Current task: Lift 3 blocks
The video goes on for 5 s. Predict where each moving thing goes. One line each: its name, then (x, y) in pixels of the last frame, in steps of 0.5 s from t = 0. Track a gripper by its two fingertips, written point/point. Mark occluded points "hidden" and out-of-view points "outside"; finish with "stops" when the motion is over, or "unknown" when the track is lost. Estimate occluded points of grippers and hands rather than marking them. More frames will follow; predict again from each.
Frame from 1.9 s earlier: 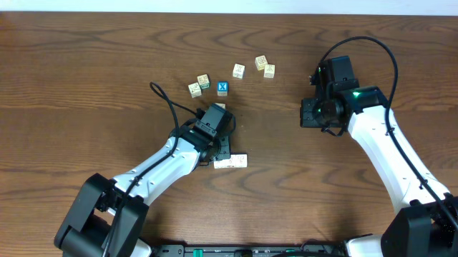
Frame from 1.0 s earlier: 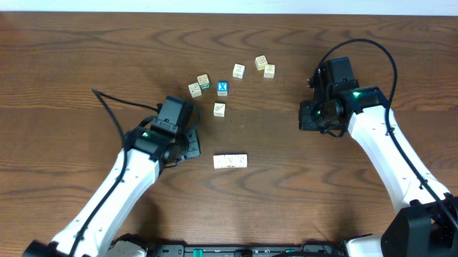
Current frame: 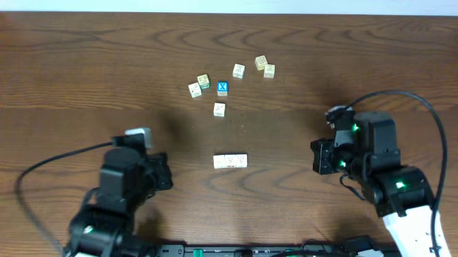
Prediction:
robot's left gripper: (164, 155)/(166, 155) (192, 162)/(193, 162) (204, 167)/(205, 167) (207, 164)/(208, 164) (212, 162)/(213, 162) stops
robot's right gripper: (312, 144)/(312, 144) (284, 155)/(284, 155) (264, 156)/(264, 156) (261, 153)/(261, 153) (259, 156)/(259, 156) (252, 162)/(252, 162) (247, 162)/(247, 162) (248, 161)/(248, 161) (247, 160)/(247, 160) (245, 159)/(245, 159) (243, 159)/(243, 159)

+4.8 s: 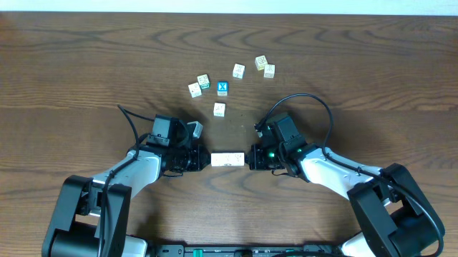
white block with round symbol: (228, 159) (228, 158) (228, 157) (226, 154) (224, 149) (222, 157) (221, 164) (224, 170) (224, 175) stops
white wooden block: (239, 159) (239, 158) (239, 158) (237, 153) (235, 146) (229, 161) (225, 174) (226, 182) (225, 187) stops
robot's left gripper: (211, 160)/(211, 160) (209, 159)/(210, 159) (211, 157)/(211, 157) (211, 157)/(211, 157) (210, 155)/(210, 155) (209, 153)/(210, 153) (216, 146)/(217, 146) (221, 152)/(222, 152) (222, 155)/(223, 155) (207, 144)/(210, 143) (189, 140)/(190, 140)
robot's right gripper: (244, 160)/(244, 160) (242, 159)/(242, 159) (243, 160)/(243, 160) (242, 158)/(242, 158) (239, 147)/(239, 147) (238, 166)/(238, 166) (225, 183)/(225, 183) (235, 186)/(235, 186) (236, 183)/(236, 183) (237, 183)/(237, 183) (258, 180)/(258, 180)

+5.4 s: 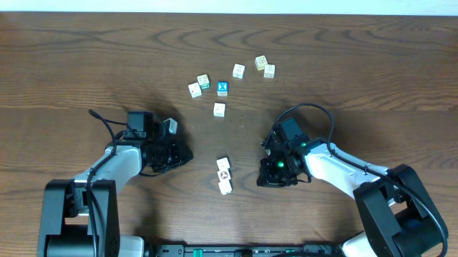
white wooden block: (223, 163) (223, 163) (223, 163) (223, 162) (222, 161) (221, 159) (220, 157) stops
white block with round symbol: (224, 175) (224, 175) (224, 175) (223, 174) (223, 172) (222, 170) (221, 169) (219, 166) (219, 166) hidden hidden
white wooden block: (225, 187) (225, 187) (225, 187) (225, 186) (224, 185) (224, 183) (222, 181) (220, 178) (220, 178) (220, 178) hidden
robot's left gripper: (191, 157)/(192, 157) (194, 157)/(194, 157) (194, 153)/(194, 153) (194, 152)/(194, 151) (194, 152)/(194, 151) (194, 152)/(194, 152) (194, 152)/(194, 152) (194, 152)/(194, 152) (194, 152)/(194, 152) (179, 138)/(180, 138) (178, 138)/(179, 137)
robot's right gripper: (258, 184)/(258, 184) (249, 207)/(249, 207) (230, 213)/(230, 213) (225, 204)/(225, 204) (227, 201)/(227, 201) (228, 194)/(228, 194) (225, 191)/(225, 191) (223, 188)/(223, 188) (214, 205)/(214, 205) (207, 200)/(207, 200) (200, 194)/(200, 194)

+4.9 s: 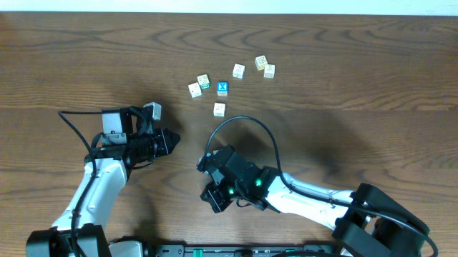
robot's left gripper: (178, 137)/(179, 137) (178, 138)/(179, 138) (178, 138)/(179, 138) (178, 139)/(179, 138) (178, 140)/(179, 140) (185, 141)/(186, 141) (191, 140)/(191, 140) (199, 163)/(200, 163) (199, 165)/(200, 165) (205, 163)/(206, 163) (212, 164)/(213, 164)
robot's right gripper: (202, 197)/(202, 197) (207, 181)/(207, 181) (208, 181)/(208, 181) (210, 182)/(210, 182) (208, 176)/(208, 176) (209, 169)/(209, 169) (237, 138)/(237, 138) (251, 145)/(251, 145) (254, 149)/(254, 149) stops

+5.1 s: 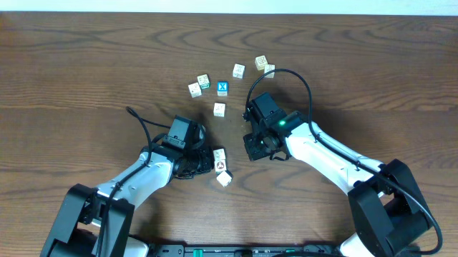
robot's left gripper: (212, 164)/(213, 163) (212, 163)/(213, 163) (208, 172)/(209, 172) (212, 180)/(213, 180) (218, 176)/(219, 176) (216, 181)/(217, 181) (205, 177)/(206, 177) (179, 162)/(180, 161) stops
robot's right gripper: (254, 148)/(254, 148) (255, 152)/(255, 152) (263, 162)/(263, 162) (263, 162)/(263, 162) (262, 161)/(262, 161) (264, 164)/(264, 164) (245, 168)/(245, 168) (244, 169)/(244, 169) (236, 173)/(236, 173) (230, 177)/(230, 177) (230, 178)/(230, 178)

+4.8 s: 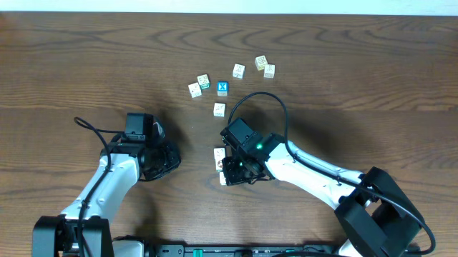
robot's right gripper: (230, 178)/(230, 178) (231, 177)/(231, 177) (237, 174)/(237, 174) (236, 176)/(236, 176) (230, 177)/(230, 177) (237, 185)/(237, 185) (229, 205)/(229, 205) (224, 198)/(224, 198) (225, 191)/(225, 191) (223, 188)/(223, 188) (223, 185)/(223, 185)

